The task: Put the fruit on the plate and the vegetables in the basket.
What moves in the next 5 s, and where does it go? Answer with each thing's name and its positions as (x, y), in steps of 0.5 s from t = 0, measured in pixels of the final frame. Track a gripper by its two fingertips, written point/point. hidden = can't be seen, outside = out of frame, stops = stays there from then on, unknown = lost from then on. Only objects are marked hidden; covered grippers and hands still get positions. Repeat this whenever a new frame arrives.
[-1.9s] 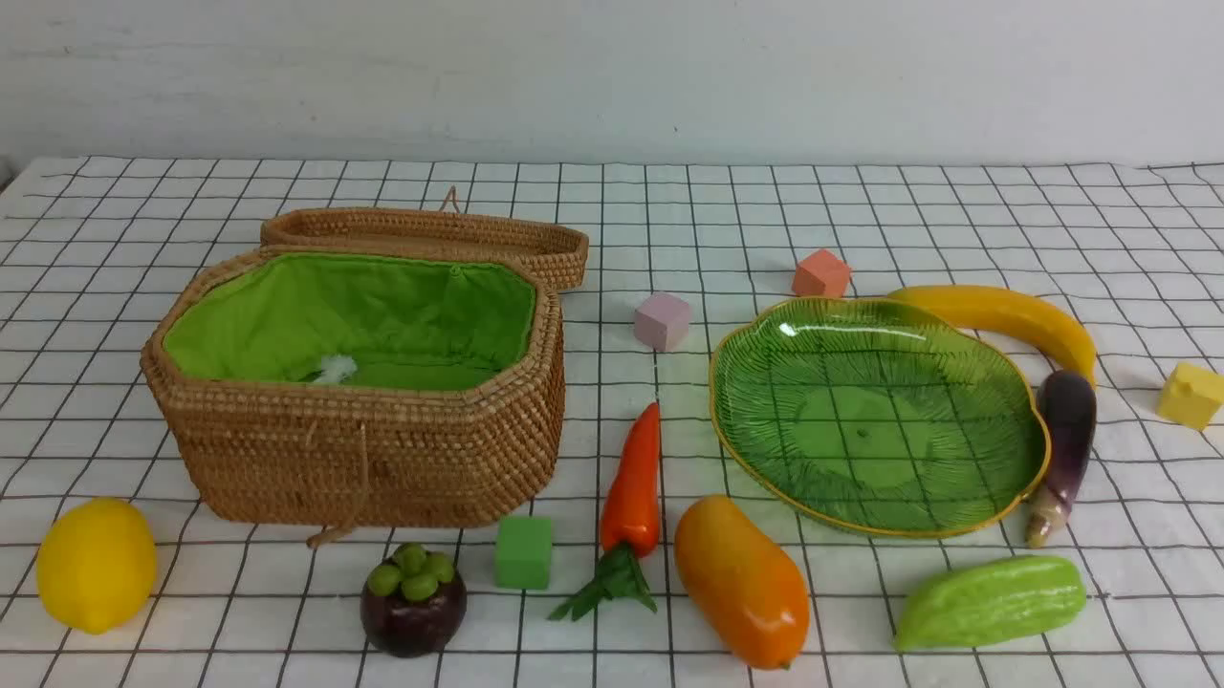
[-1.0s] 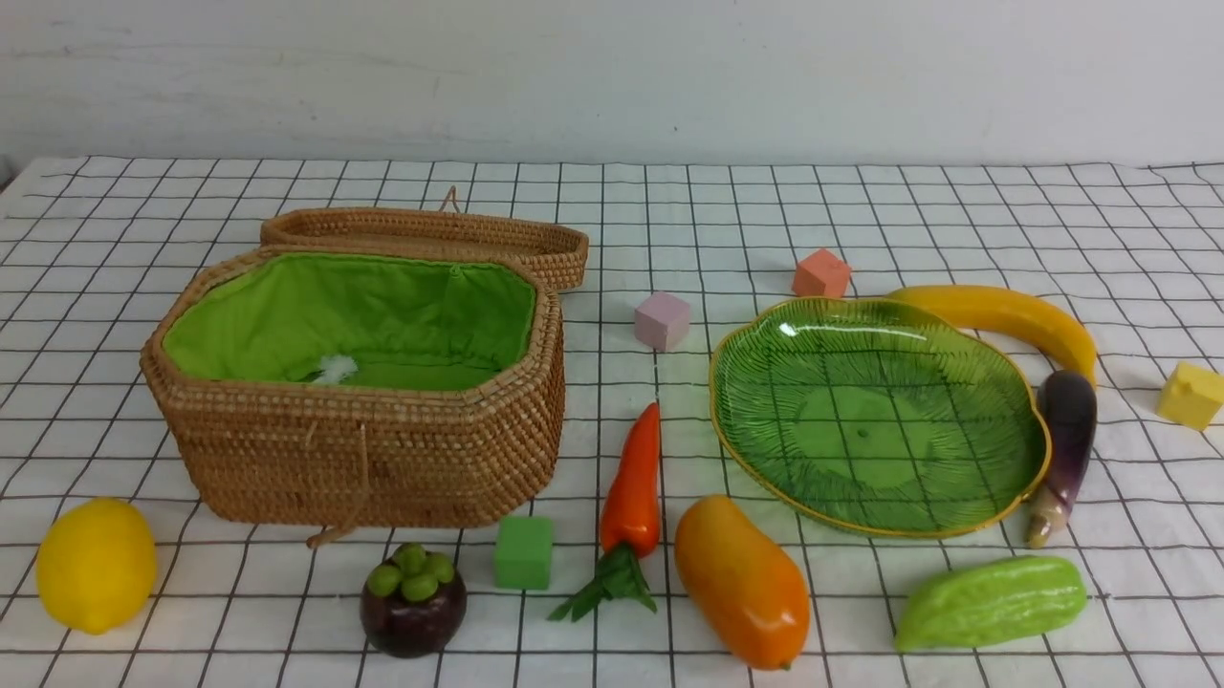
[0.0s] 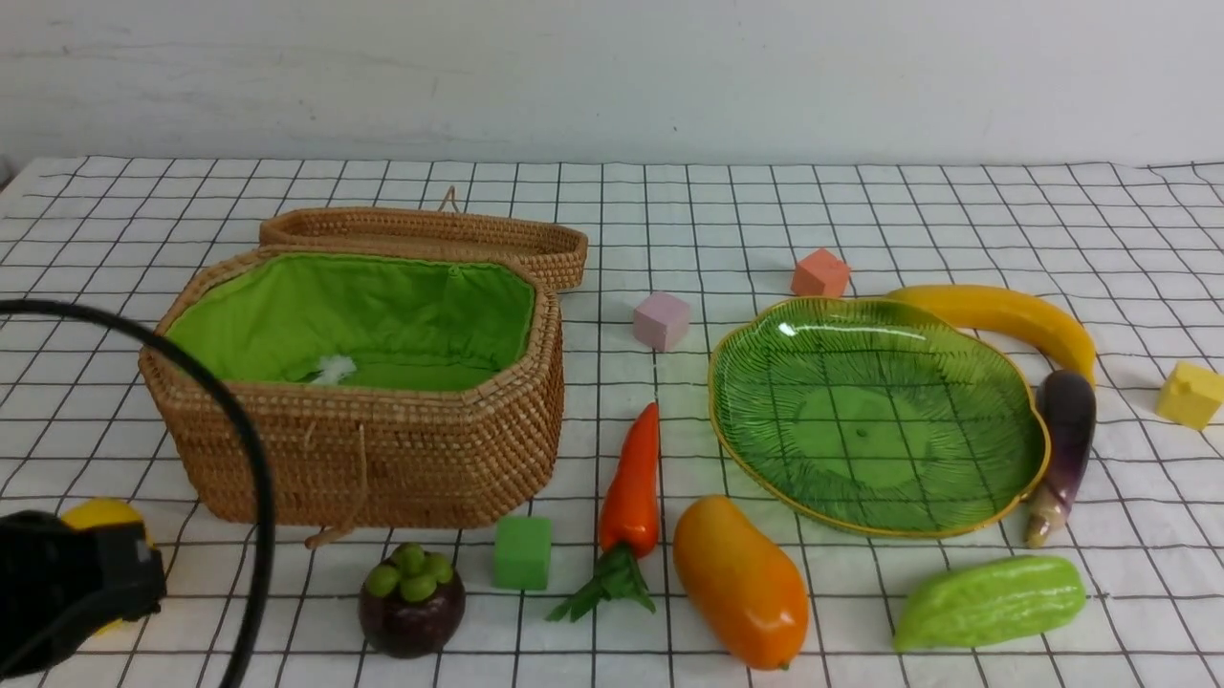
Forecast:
yellow lemon: (96, 566) (96, 566) (96, 566) (96, 566) (96, 566) (96, 566) (74, 570) (70, 565) (68, 578) stops
robot's left gripper: (148, 584)/(148, 584) (150, 527)/(150, 527) (135, 527)/(135, 527) outside outside (5, 565)/(83, 545) (3, 550)/(122, 530) (15, 554)/(122, 534) (5, 567)/(121, 544) outside/(104, 541) (35, 593)/(138, 565)

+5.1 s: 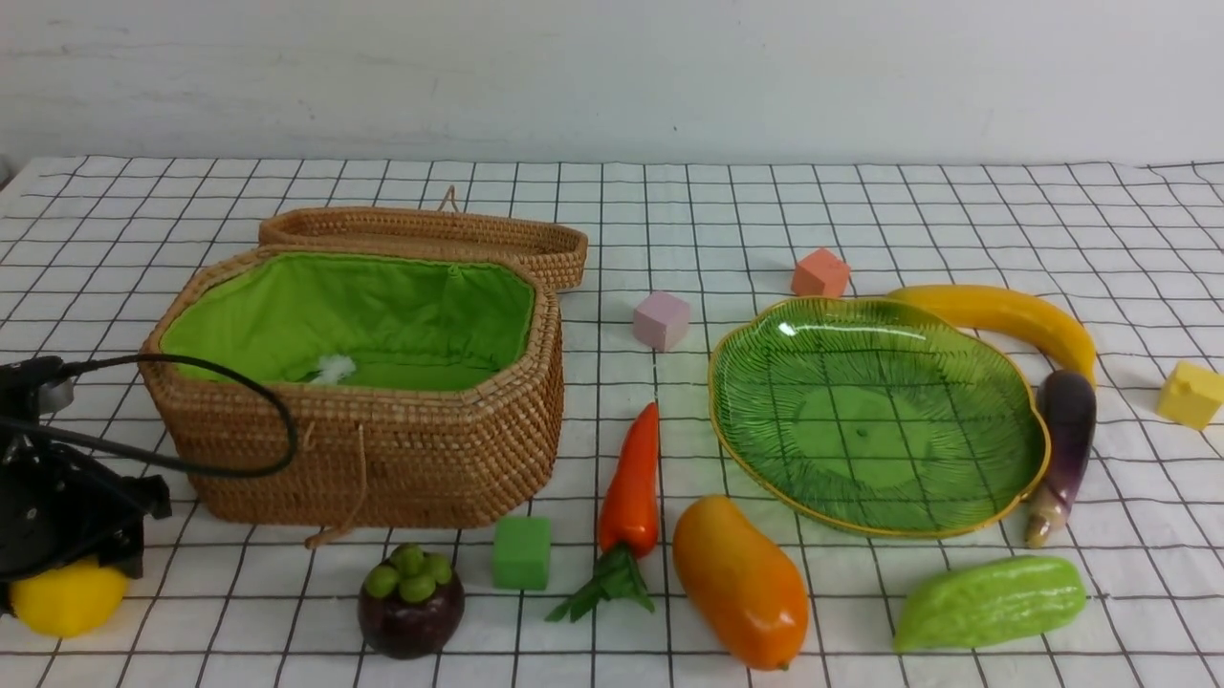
yellow lemon: (69, 581) (4, 459) (278, 314) (621, 303) (851, 365) (848, 403) (849, 430) (857, 440) stops
robot's left gripper: (22, 597)/(128, 570) outside/(54, 452) (295, 265)/(364, 333) (674, 238)/(715, 322) (849, 362)/(895, 426) (842, 386)/(895, 459) (825, 268)/(855, 284) (506, 444)/(506, 444) (362, 549)/(436, 586) (380, 585)/(460, 637) (380, 603)/(449, 648)

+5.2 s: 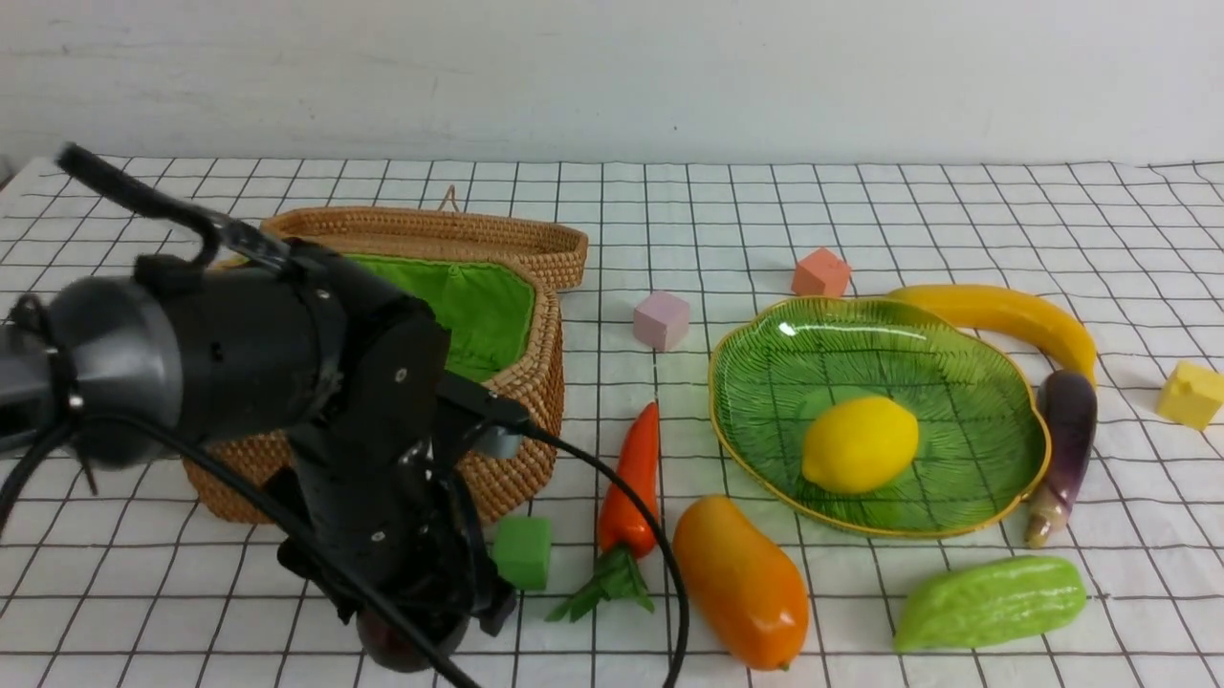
dark purple mangosteen: (409, 617) (773, 329) (780, 335) (787, 341) (794, 351) (788, 366) stops
orange carrot with green leaves: (625, 512) (625, 512) (625, 512) (625, 512) (625, 512) (625, 512) (663, 423) (611, 311) (351, 265) (369, 327) (382, 376)
robot's left gripper: (368, 602)/(442, 646) (711, 335)/(786, 359) (793, 352)/(853, 381) (734, 348)/(811, 380) (649, 392)/(670, 400) (614, 450)/(670, 479) (630, 476)/(666, 494) (687, 239)/(730, 268) (357, 282)/(358, 323) (332, 222)/(366, 311) (391, 200)/(391, 200)
robot's right gripper: outside outside outside outside outside outside outside outside outside outside (1148, 537)/(1177, 506)

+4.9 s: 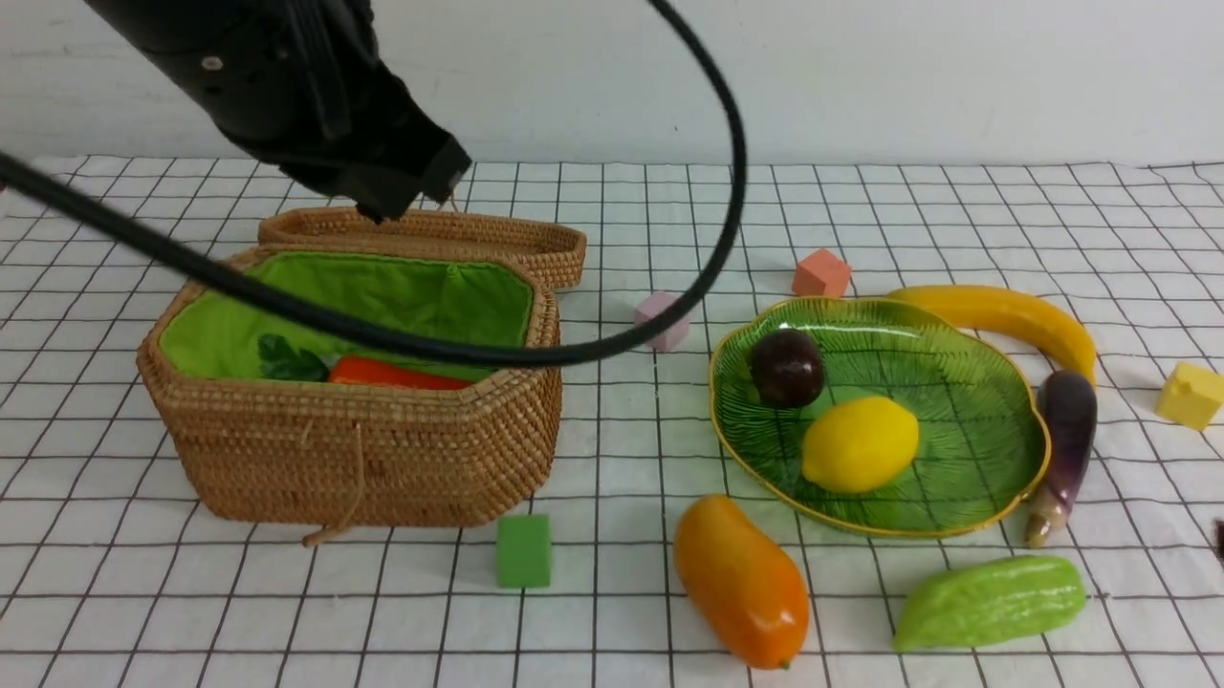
orange mango: (742, 581) (742, 581) (742, 581) (741, 586) (792, 555) (1002, 399) (976, 436) (969, 425) (964, 417) stops
green bitter gourd: (991, 604) (991, 604) (991, 604) (991, 604) (991, 604) (991, 604) (991, 604) (991, 604) (985, 606) (954, 619) (675, 443)
robot's left gripper: (389, 194)/(394, 197) (312, 499)/(312, 499) (158, 551)/(158, 551) (149, 618)/(149, 618) (151, 626)/(151, 626) (167, 652)/(167, 652) (181, 680)/(181, 680) outside outside outside (160, 674)/(160, 674)
robot's right gripper: outside (915, 562)/(944, 550) (746, 569)/(795, 542) (701, 621)/(783, 575) (697, 608)/(774, 561) (951, 401)/(1045, 403) (948, 392)/(1051, 396) (1036, 570)/(1064, 520) (997, 648)/(999, 554) (985, 686)/(989, 617) (687, 530)/(714, 461)

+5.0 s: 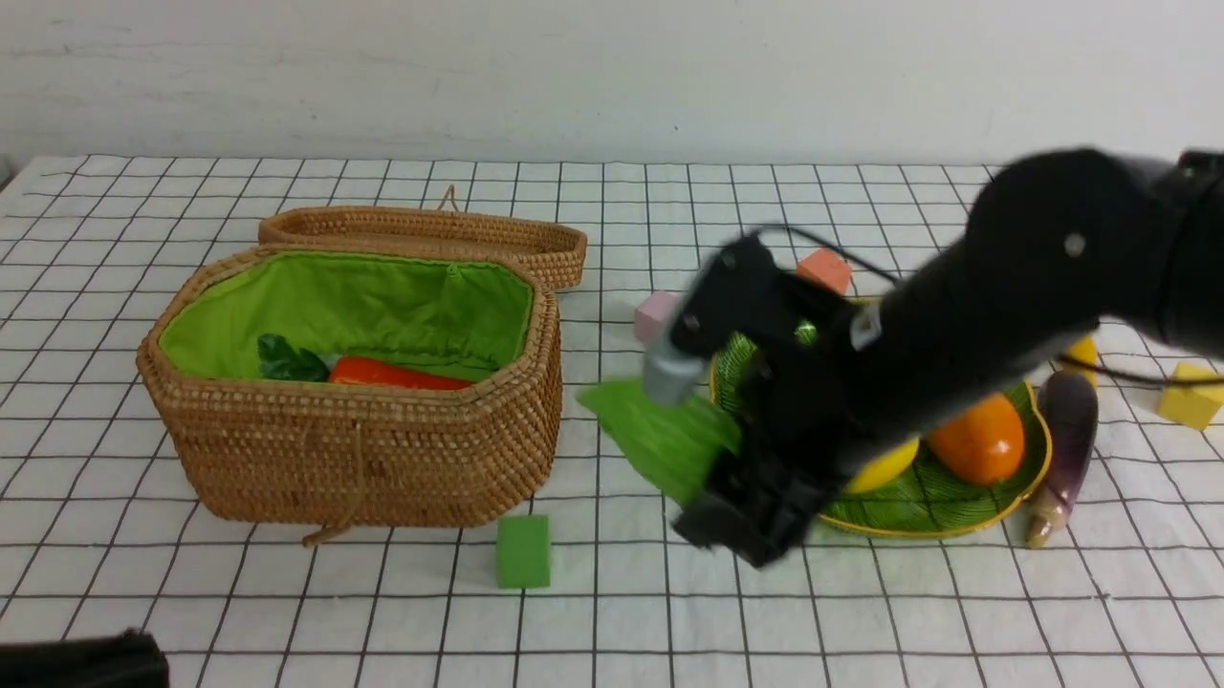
green bitter gourd: (675, 443) (373, 225) (352, 375) hidden hidden hidden hidden hidden hidden hidden hidden
purple eggplant: (1061, 455) (1061, 455) (1061, 455) (1063, 455) (1069, 454) (1075, 453) (741, 317) (407, 182) (393, 270) (379, 359) (377, 371)
robot's left gripper: (160, 674)/(160, 674) (64, 537)/(64, 537) (82, 555)/(83, 556) (157, 602)/(158, 604) (171, 647)/(172, 649) (174, 663)/(175, 667) (165, 633)/(167, 638) (45, 489)/(48, 491) (44, 492)/(48, 494) (52, 494)/(58, 498) (149, 606)/(153, 614)
robot's right gripper: (687, 530)/(714, 461) (373, 295)/(416, 234) (484, 275)/(540, 203) (1096, 342)/(1141, 344) (1046, 393)/(1117, 418) (1040, 414)/(1101, 434) (1011, 270)/(1079, 285) (321, 157)/(378, 101) (229, 240)/(317, 161) (778, 189)/(799, 179) (1117, 284)/(1151, 280)

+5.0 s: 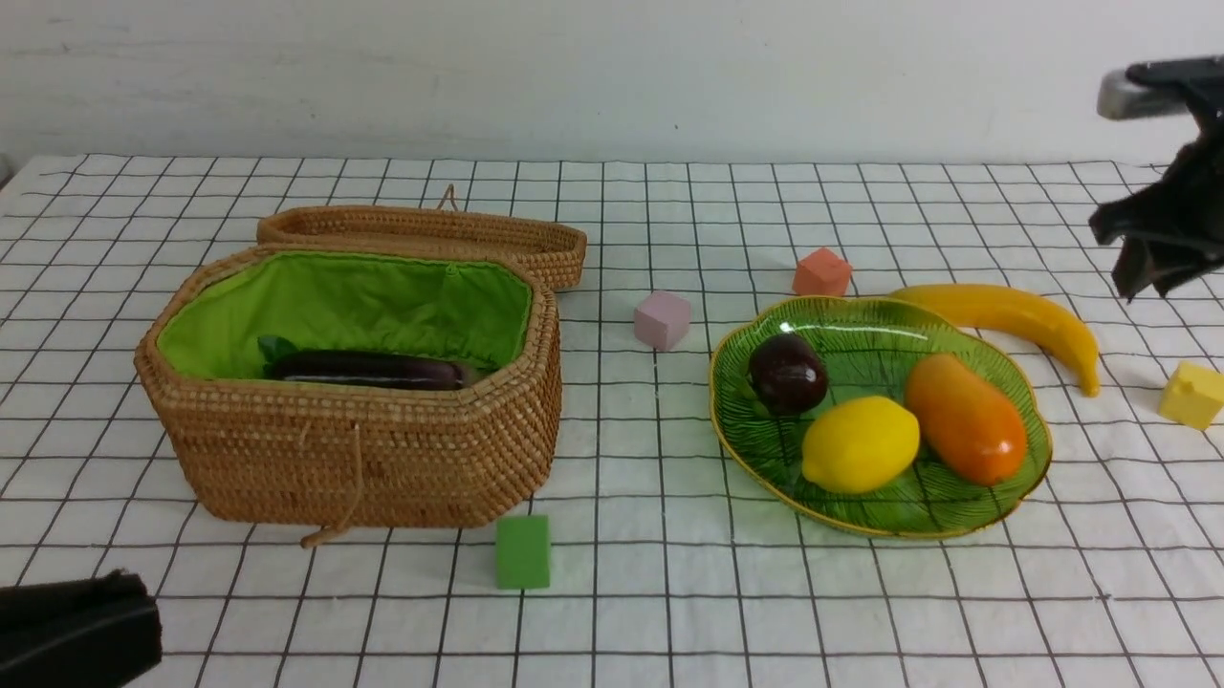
yellow banana: (998, 325) (991, 323) (1006, 255) (954, 255) (902, 309) (889, 349) (884, 365) stops
robot's left gripper: (149, 606)/(153, 614) (157, 631)/(162, 641) (157, 626)/(162, 637) (158, 637)/(163, 648) (158, 640)/(164, 651) (158, 640)/(164, 651) (23, 605)/(23, 605) outside outside outside outside
robot's right gripper: (1117, 284)/(1151, 280) (1044, 356)/(1100, 347) (1044, 352)/(1078, 348) (1023, 272)/(1050, 262) (963, 340)/(994, 327) (955, 359)/(1005, 340) (1097, 251)/(1117, 249) outside outside outside outside

